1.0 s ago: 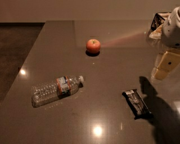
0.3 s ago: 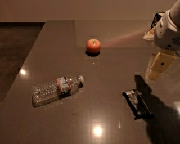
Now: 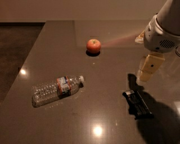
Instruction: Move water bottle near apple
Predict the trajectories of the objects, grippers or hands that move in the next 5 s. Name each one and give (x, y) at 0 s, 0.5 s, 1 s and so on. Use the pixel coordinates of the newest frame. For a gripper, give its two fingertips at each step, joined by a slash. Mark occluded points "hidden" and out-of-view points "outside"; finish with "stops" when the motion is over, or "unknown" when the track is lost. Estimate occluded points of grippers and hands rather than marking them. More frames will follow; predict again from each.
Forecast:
clear plastic water bottle: (56, 89) (56, 89) (56, 89) (56, 89) (56, 89) (55, 90) (62, 83) (72, 72) (82, 61) (96, 55) (103, 55)
robot gripper: (141, 84)/(139, 73) (122, 90)/(121, 78) (106, 96)/(104, 82) (91, 103)/(89, 87) (80, 107)/(76, 87) (74, 99)/(71, 85) (78, 89)/(76, 79) (87, 78)/(86, 69) (96, 67)/(96, 60) (108, 61)/(107, 55) (113, 61)/(112, 55)

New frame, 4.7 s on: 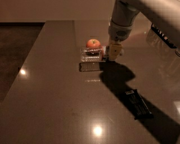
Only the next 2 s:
clear plastic water bottle: (101, 54) (104, 55) stops
robot gripper: (112, 60)/(111, 54) (114, 62)/(113, 55) (115, 64)/(114, 55) (115, 67)/(114, 54) (115, 69)/(114, 54)

